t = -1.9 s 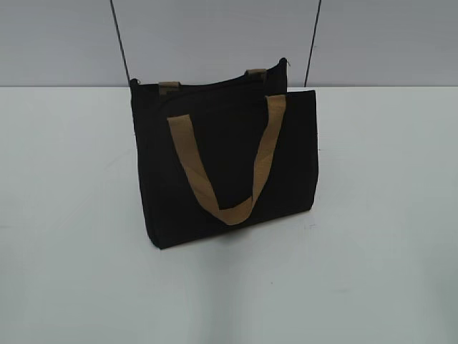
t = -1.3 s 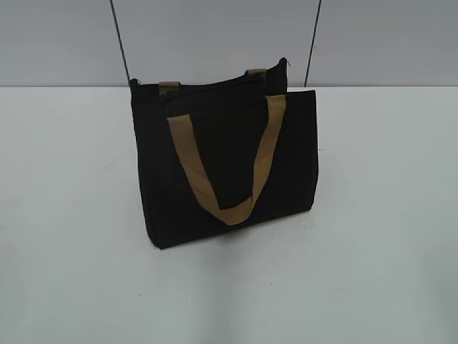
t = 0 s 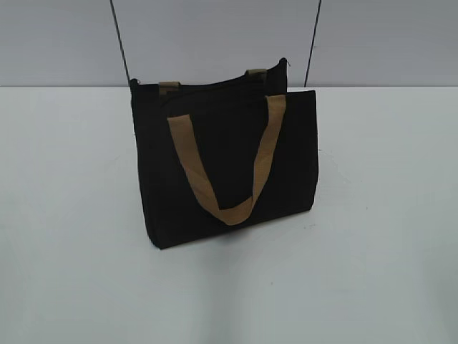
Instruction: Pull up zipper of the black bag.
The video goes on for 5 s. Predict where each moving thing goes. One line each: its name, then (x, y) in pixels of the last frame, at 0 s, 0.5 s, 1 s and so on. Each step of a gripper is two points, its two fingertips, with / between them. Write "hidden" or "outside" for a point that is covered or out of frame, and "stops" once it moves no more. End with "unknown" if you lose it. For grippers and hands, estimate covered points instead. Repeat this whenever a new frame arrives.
robot's left gripper: outside outside outside outside/(5, 149) (66, 145)/(82, 169) (114, 172)/(122, 197) (139, 161)/(146, 184) (153, 161)/(160, 182) (153, 158)/(154, 162) (130, 115)/(132, 119) (109, 72)/(112, 77)

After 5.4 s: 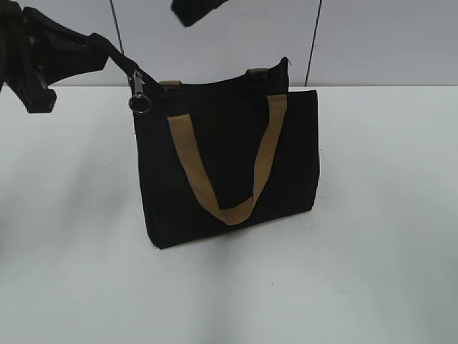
robot's left gripper: (103, 56)/(106, 61) (96, 39)/(100, 43) (97, 34)/(100, 39) (97, 32)/(100, 36) (94, 31)/(97, 35) (94, 31)/(97, 35) (94, 53)/(97, 57) (75, 95)/(77, 100) (55, 121)/(58, 125) (47, 128)/(49, 132) (48, 128)/(51, 132)
robot's right gripper: (190, 11)/outside (165, 78)/(178, 60) (149, 96)/(161, 77) (160, 95)/(168, 84) (160, 94)/(168, 84) (158, 88)/(165, 79) (165, 81)/(165, 81) (175, 78)/(175, 78) (200, 77)/(200, 77) (245, 77)/(245, 77) (300, 78)/(300, 78)

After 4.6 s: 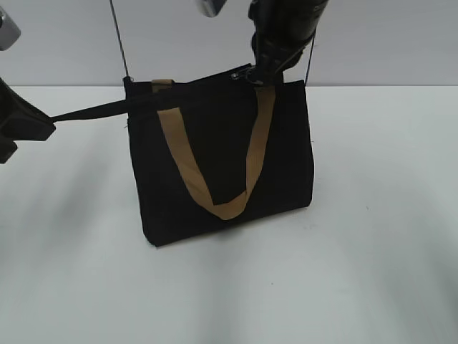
robot's left gripper: (47, 128)/(49, 132) (48, 127)/(51, 132) (52, 108)/(68, 128) (24, 110)/(58, 118) outside outside outside outside outside stops
robot's right gripper: (263, 76)/(263, 76) (299, 78)/(299, 78) (311, 70)/(326, 54) (349, 47)/(376, 35) outside outside outside outside outside stops

